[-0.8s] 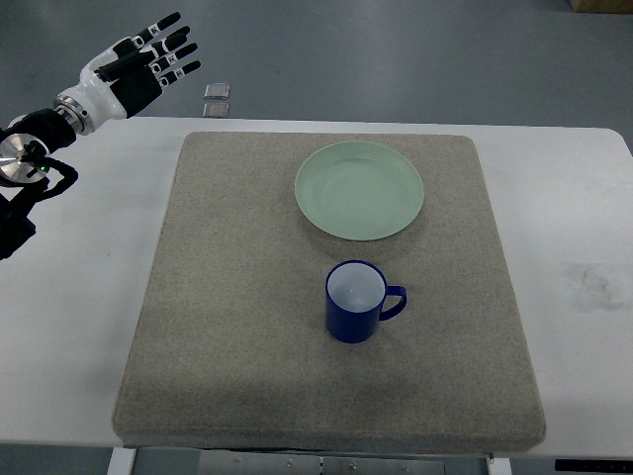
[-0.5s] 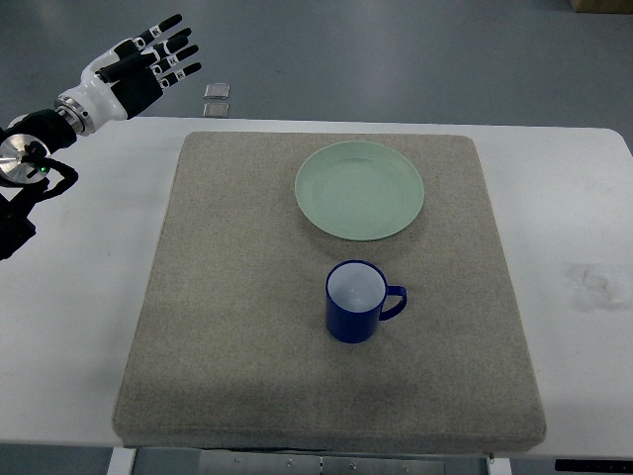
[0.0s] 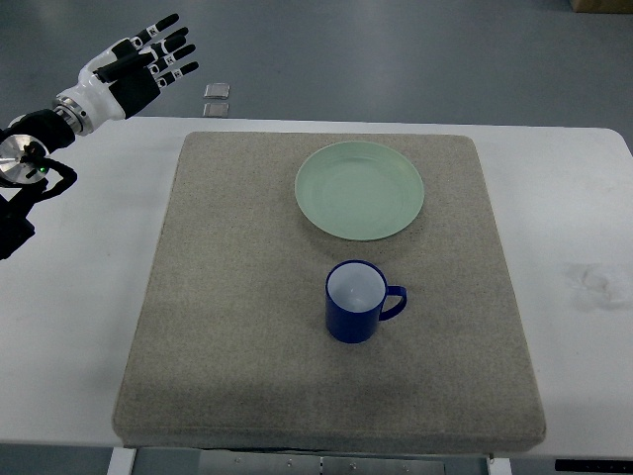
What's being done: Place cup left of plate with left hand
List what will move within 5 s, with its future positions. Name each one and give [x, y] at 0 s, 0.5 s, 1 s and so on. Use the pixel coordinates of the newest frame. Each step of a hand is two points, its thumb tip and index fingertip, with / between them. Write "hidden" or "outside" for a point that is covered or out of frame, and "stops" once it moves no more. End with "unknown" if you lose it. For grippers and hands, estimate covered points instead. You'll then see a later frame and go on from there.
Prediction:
black and white robot hand: [184, 40]/[178, 16] [181, 56]/[170, 23] [193, 120]/[196, 72] [214, 181]/[232, 111] [258, 243]/[286, 168] [300, 300]/[337, 220] [331, 325]/[369, 245] [344, 341]/[386, 260] [349, 347]/[394, 266] [351, 344]/[394, 274] [354, 336]/[392, 284]

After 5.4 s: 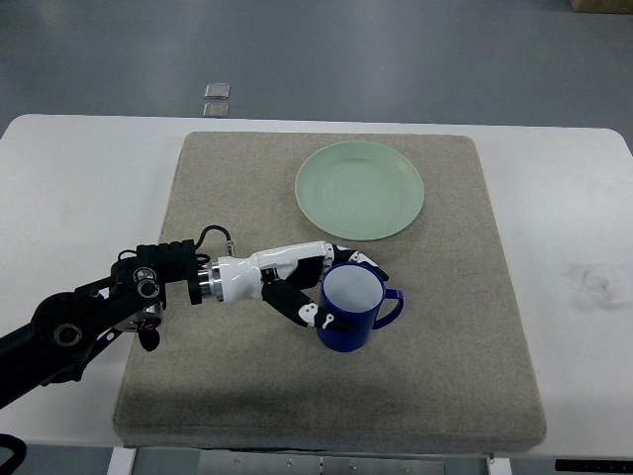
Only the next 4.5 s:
blue mug: [355, 307] [284, 220] [224, 183] [182, 170] [196, 178] [207, 178] [203, 180] stops
black and white robot hand: [352, 327]/[388, 277] [283, 238]/[311, 183] [228, 195]/[243, 143] [191, 175]/[194, 128] [204, 186]/[201, 135] [202, 187]/[190, 124] [164, 156]/[150, 95] [125, 126]/[110, 66] [102, 78]/[81, 26] [133, 56]/[125, 22]

